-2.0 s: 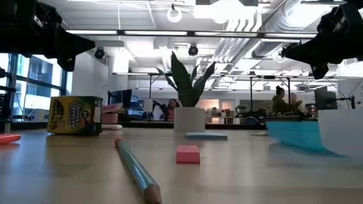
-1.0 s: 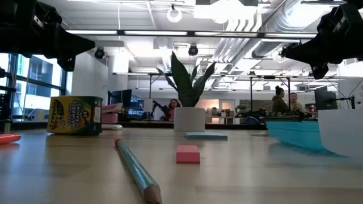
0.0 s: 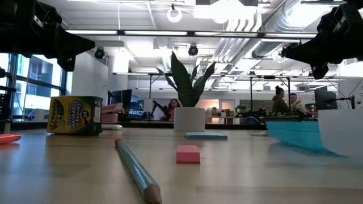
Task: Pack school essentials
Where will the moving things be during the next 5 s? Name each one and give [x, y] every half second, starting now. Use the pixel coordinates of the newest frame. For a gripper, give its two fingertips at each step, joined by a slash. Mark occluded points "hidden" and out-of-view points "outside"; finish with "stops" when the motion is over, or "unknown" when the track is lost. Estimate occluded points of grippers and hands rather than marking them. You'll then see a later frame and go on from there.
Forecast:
robot's left gripper: [96, 44]/[96, 44] [96, 44]/[96, 44] [96, 44]/[96, 44] [96, 42]/[96, 42] [96, 41]/[95, 39] [97, 42]/[94, 31] [91, 11]/outside [95, 7]/outside [94, 19]/[97, 4] [65, 45]/[74, 30] [20, 84]/[38, 73]

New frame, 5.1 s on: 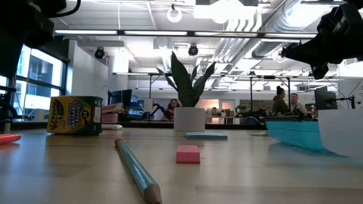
red pen: [6, 139] [6, 139] [6, 139] hidden [3, 139] [16, 123] [97, 76] [168, 37] [195, 23] [203, 23] [210, 25]
robot's left gripper: [15, 94]/[35, 84] [15, 126]/[37, 121] [18, 146]/[39, 143] [22, 150]/[29, 149] [34, 143]/[41, 142] [60, 133]/[67, 131] [126, 79]/[130, 75] [175, 42]/[177, 37] [187, 27]/[189, 22] [191, 18]/[193, 13] [192, 23]/[194, 19]
robot's right gripper: [285, 56]/[285, 56] [285, 56]/[285, 56] [285, 56]/[285, 56] [285, 56]/[285, 56] [285, 56]/[285, 56] [285, 56]/[285, 56] [285, 57]/[285, 57] [285, 57]/[285, 57] [283, 56]/[283, 56] [286, 26]/[286, 26] outside/[286, 14]

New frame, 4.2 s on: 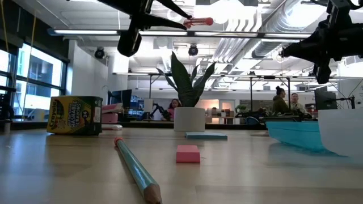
red pen: [199, 22] [206, 24] [213, 26] [219, 27] [219, 28] [219, 28] [219, 29] [220, 35] [246, 47] [309, 36] hidden
robot's left gripper: [187, 26]/[189, 21] [193, 20]/[194, 15] [192, 24]/[194, 19] [192, 24]/[194, 19] [192, 24]/[194, 19] [192, 24]/[194, 19] [192, 24]/[194, 19] [192, 24]/[194, 19] [192, 25]/[196, 16] [190, 31]/[196, 16] [189, 34]/[195, 19]
robot's right gripper: [283, 52]/[283, 52] [293, 4]/[292, 6] outside/[282, 12] outside/[266, 5] [240, 4]/[237, 23] [214, 8]/[212, 28] [207, 24]/[207, 42] [211, 35]/[211, 37] [234, 50]/[234, 52] [322, 36]/[320, 38] outside

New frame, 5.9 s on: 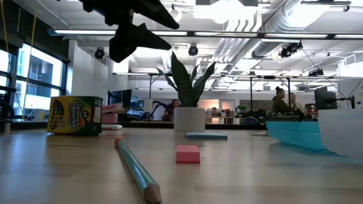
robot's left gripper: [174, 47]/[181, 32] [150, 51]/[154, 40] [147, 54]/[151, 43] [156, 61]/[162, 54] [159, 64]/[166, 57] stops
robot's right gripper: outside outside [312, 57]/[314, 68] [315, 83]/[316, 86] [317, 99]/[316, 100] [312, 107]/[310, 108] [321, 111]/[318, 112] [327, 121]/[324, 121] [323, 133]/[321, 131] [324, 141]/[322, 138] [325, 141]/[325, 140]

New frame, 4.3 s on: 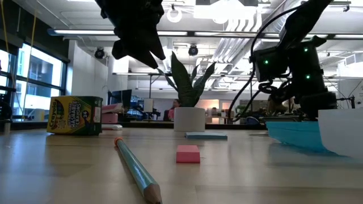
green-handled scissors: [288, 134] [289, 132] [289, 129] [295, 117] [303, 76] [286, 120] stops
robot's right gripper: [324, 140]/[322, 137] [325, 141]/[324, 140] [326, 139]/[325, 138] [321, 118]/[322, 118] [311, 75]/[311, 77] [329, 62]/[328, 64] [308, 56]/[308, 64] [296, 57]/[298, 66] [313, 68]/[314, 72] [288, 66]/[291, 74] [266, 84]/[269, 95]

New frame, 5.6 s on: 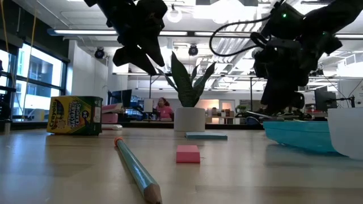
green-handled scissors: [286, 120] [286, 120] [298, 117] [310, 113] [317, 103] [326, 87] hidden hidden hidden hidden hidden
teal plastic container: [309, 137] [309, 137] [313, 136] [318, 136] stops
robot's right gripper: [262, 106]/[266, 116] [259, 112]/[261, 122] [259, 116]/[260, 120] [262, 116]/[262, 117] [261, 104]/[261, 104] [283, 51]/[283, 51] [362, 31]/[362, 31] outside outside outside outside

